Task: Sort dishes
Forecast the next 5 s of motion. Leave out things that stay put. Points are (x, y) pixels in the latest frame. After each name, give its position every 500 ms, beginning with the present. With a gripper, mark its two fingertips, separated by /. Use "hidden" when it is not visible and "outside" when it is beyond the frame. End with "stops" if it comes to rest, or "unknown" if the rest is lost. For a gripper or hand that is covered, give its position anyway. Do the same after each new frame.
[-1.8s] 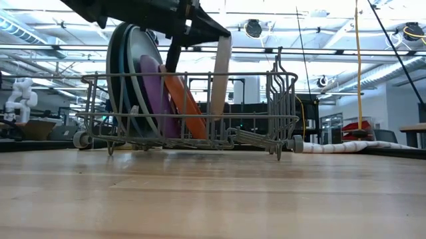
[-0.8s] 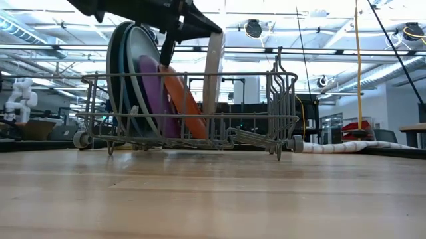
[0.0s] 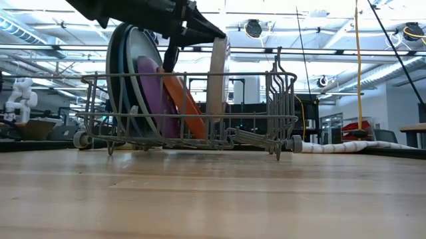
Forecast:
beige plate: (218, 79) (217, 81) (215, 83) (216, 82) (216, 81) (229, 89) (237, 94) (237, 94) (237, 94) (237, 94) (234, 91)
robot's left gripper: (225, 39)/(225, 38) (223, 42)/(224, 41) (222, 46)/(223, 45) (222, 47)/(226, 36) (222, 47)/(227, 33) (215, 38)/(221, 17) (209, 46)/(219, 23) outside outside outside outside
robot's right gripper: outside outside outside outside outside outside outside (271, 34)/(272, 33) (267, 48)/(265, 49) (256, 60)/(248, 60) (258, 84)/(252, 85)

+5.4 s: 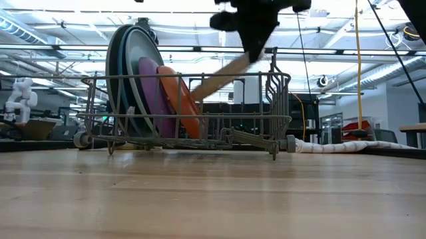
beige plate: (222, 76) (219, 49) (217, 32) (220, 33) (221, 40) (217, 49) (215, 62) (214, 71) (213, 79) (212, 84) (213, 85)
robot's left gripper: outside (193, 3)/outside (192, 14)/(187, 6) (206, 31)/(204, 28) (209, 14)/(209, 14) (220, 7)/(220, 7) (221, 29)/(221, 29) (222, 43)/(222, 43) (219, 50)/(219, 50) (224, 42)/(224, 41) (222, 47)/(222, 47)
robot's right gripper: (254, 69)/(254, 69) (240, 28)/(240, 28) (245, 13)/(245, 13) (249, 7)/(249, 7) (248, 6)/(241, 13) outside outside outside outside outside outside

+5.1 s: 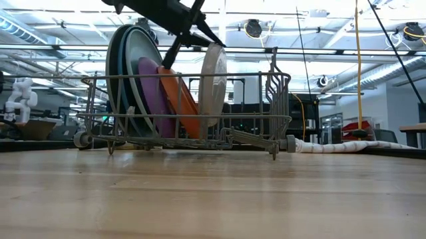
beige plate: (213, 85) (217, 81) (220, 79) (215, 83) (213, 87) (212, 88) (211, 88) (211, 88) (211, 87) stops
robot's left gripper: (224, 48)/(224, 48) (227, 44)/(227, 44) (231, 35)/(231, 35) (227, 42)/(227, 42) (221, 51)/(221, 51) (216, 61)/(223, 52) (219, 60)/(231, 42) (219, 61)/(234, 37) (217, 49)/(231, 24) (217, 44)/(230, 18) (216, 45)/(229, 20)
robot's right gripper: outside outside outside outside outside outside outside outside outside (224, 2)/(224, 2) (212, 38)/(212, 38)

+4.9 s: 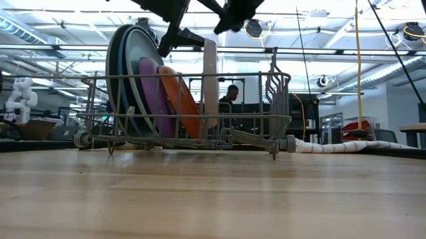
beige plate: (211, 84) (210, 85) (211, 88) (212, 88) (211, 84) (210, 85) (212, 75) (204, 91) (202, 95) (202, 92) (205, 86)
gray wire dish rack: (185, 111) (185, 111) (185, 111) (185, 111) (185, 111) (185, 111) (185, 111) (178, 111) stops
robot's left gripper: (216, 45)/(230, 19) (216, 45)/(229, 20) (215, 47)/(229, 22) (216, 47)/(229, 21) (216, 45)/(221, 36) (217, 44)/(217, 44) (220, 32)/(220, 32) (208, 54)/(208, 54) (207, 59)/(207, 58) (204, 63)/(210, 53) (209, 53)/(218, 34)
robot's right gripper: (215, 36)/(215, 36) (210, 45)/(210, 45) (214, 56)/(214, 56) (216, 53)/(216, 53) (234, 5)/(234, 5) outside outside outside outside outside outside

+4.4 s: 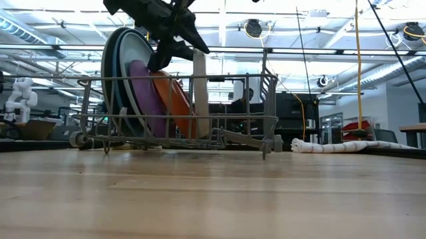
beige plate: (201, 93) (204, 87) (206, 83) (204, 87) (203, 82) (206, 72) (208, 71) (209, 80) (206, 87) (204, 90) (203, 90)
gray wire dish rack: (176, 112) (176, 112) (176, 112) (176, 112) (176, 112) (176, 112) (176, 112) (176, 112) (170, 112) (165, 112) (164, 112)
orange plate: (174, 104) (174, 104) (175, 104) (175, 104) (175, 104) (175, 104) (175, 104) (174, 104) (169, 104) (165, 105) (164, 105)
purple plate: (150, 100) (151, 100) (152, 100) (152, 100) (152, 100) (152, 100) (152, 100) (150, 100) (144, 101) (140, 101) (140, 101)
robot's left gripper: (204, 63)/(209, 55) (208, 55)/(217, 37) (209, 45)/(219, 24) (201, 56)/(209, 41) (206, 47)/(206, 46) (208, 34)/(208, 34) (208, 32)/(208, 32) (205, 48)/(205, 48) (203, 56)/(203, 56) (202, 61)/(202, 61) (202, 61)/(202, 61)
robot's right gripper: outside outside outside outside outside outside outside outside outside outside (224, 30)/(220, 32)

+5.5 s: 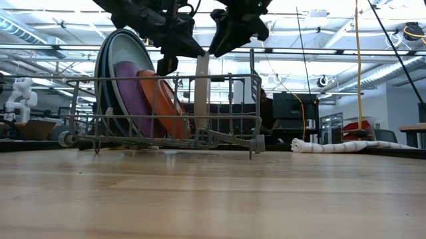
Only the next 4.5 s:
beige plate: (202, 91) (200, 90) (197, 86) (192, 83) (190, 86) (190, 88) (190, 89) (190, 90) (190, 91) (189, 96)
robot's left gripper: (202, 61)/(202, 60) (204, 57)/(205, 53) (200, 55)/(204, 43) (195, 44)/(199, 32) (191, 49)/(195, 36) (190, 52)/(195, 28) (191, 50)/(195, 25) (189, 52)/(191, 29) stops
robot's right gripper: (215, 61)/(210, 58) (212, 61)/(207, 57) (207, 65)/(202, 61) (204, 72)/(199, 68) (204, 71)/(200, 68) (205, 72)/(200, 68) (209, 73)/(203, 68) (205, 63)/(196, 56) (196, 64)/(186, 54) (199, 74)/(191, 67)

